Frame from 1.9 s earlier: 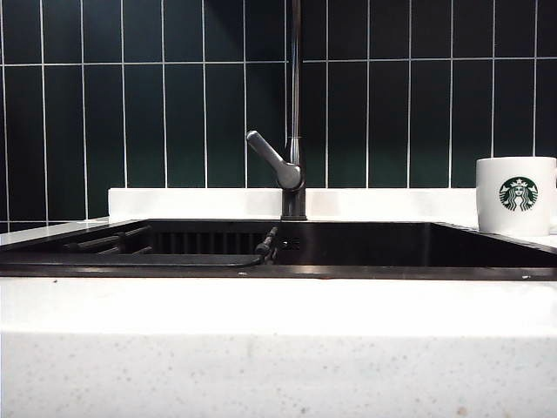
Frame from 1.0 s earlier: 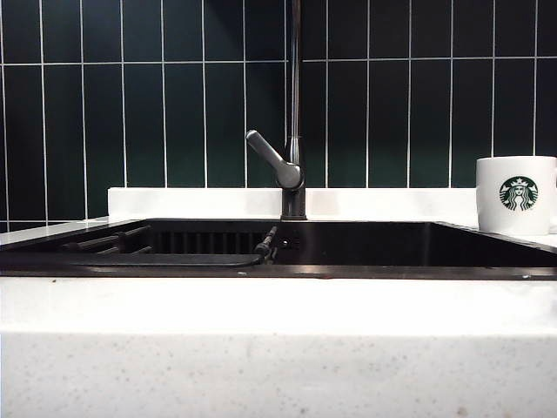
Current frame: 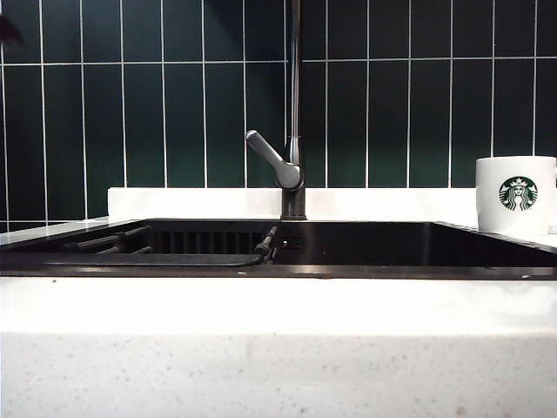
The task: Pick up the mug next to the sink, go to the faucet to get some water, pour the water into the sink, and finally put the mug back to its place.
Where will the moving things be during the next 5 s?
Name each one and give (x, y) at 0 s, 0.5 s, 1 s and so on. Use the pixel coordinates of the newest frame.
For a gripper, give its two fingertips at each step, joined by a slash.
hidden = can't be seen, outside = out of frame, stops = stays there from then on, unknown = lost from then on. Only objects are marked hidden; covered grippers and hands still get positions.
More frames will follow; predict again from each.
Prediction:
white Starbucks mug: (518, 196) (518, 196) (518, 196) (518, 196) (518, 196) (519, 195) (519, 195) (520, 195) (524, 195) (530, 189) (512, 144)
robot's left gripper: (10, 33)/(20, 31) (54, 103)/(64, 102) (95, 127)/(104, 126) (119, 141)/(127, 140) (126, 134)/(138, 131) (132, 126)/(142, 123) (151, 125)/(161, 122) (155, 136)/(164, 132) (155, 136)/(165, 133) (159, 135)/(168, 131) (169, 113)/(177, 109)

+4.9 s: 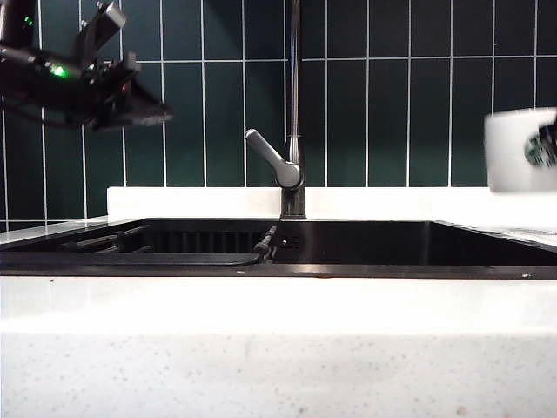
white Starbucks mug: (527, 151) (461, 120) (395, 89) (339, 59) (311, 61) (297, 64) (299, 66) (299, 70) (300, 75) (303, 82) (323, 104)
robot's left gripper: (164, 116)/(173, 112) (196, 131)/(204, 127) (228, 131)/(236, 126) (251, 130)/(260, 124) (256, 131)/(264, 125) (269, 130)/(275, 122) (266, 135)/(275, 128) (266, 140)/(275, 134) (266, 141)/(275, 135) (257, 144)/(268, 140) (247, 88)/(249, 87)
robot's right gripper: outside (484, 104)/(487, 104) (413, 76)/(416, 76) (372, 81)/(375, 82) (340, 79)/(342, 80) (329, 94)/(332, 95) (329, 93)/(332, 94) (330, 94)/(332, 95) (330, 94)/(333, 95) (330, 98)/(333, 99) (350, 104)/(353, 104)

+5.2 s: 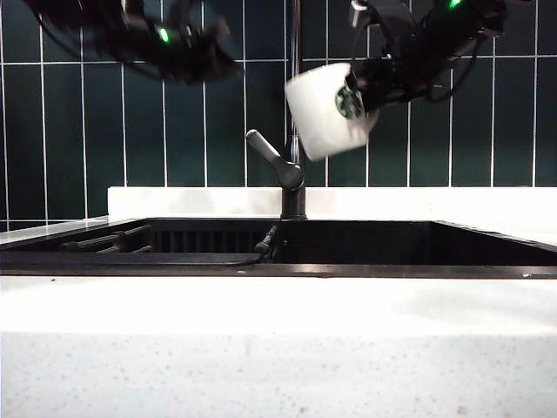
white Starbucks mug: (329, 111) (371, 149) (395, 154) (418, 154) (434, 151) (404, 143) (384, 142) (387, 154) (441, 143) (499, 164) (523, 183)
robot's left gripper: (240, 68)/(242, 67) (193, 44)/(195, 43) (143, 76)/(146, 75) (101, 102)/(104, 101) (102, 97)/(105, 96) (99, 88)/(102, 86) (66, 94)/(69, 92) (45, 76)/(48, 73) stops
robot's right gripper: (360, 108)/(362, 107) (396, 127)/(398, 125) (419, 120)/(421, 118) (437, 122)/(439, 120) (415, 114)/(415, 111) (390, 94)/(389, 91) (361, 100)/(360, 97) (403, 127)/(404, 125) (471, 133)/(473, 132) (555, 161)/outside outside

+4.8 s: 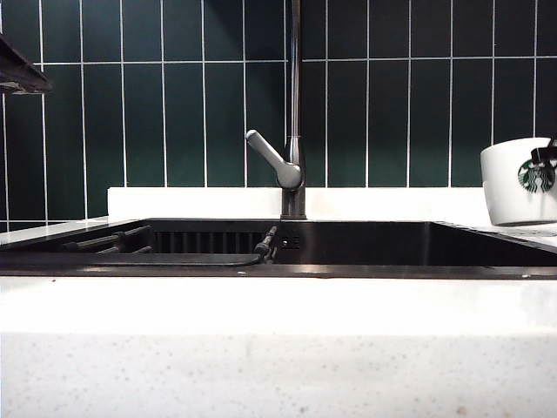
white Starbucks mug: (523, 181) (523, 186) (526, 192) (529, 197) stops
robot's left gripper: (41, 76)/(44, 74) (41, 77)/(44, 75) (41, 78)/(44, 76) (40, 84)/(43, 82) (37, 101)/(40, 99) (14, 57)/(17, 55) outside outside outside outside outside

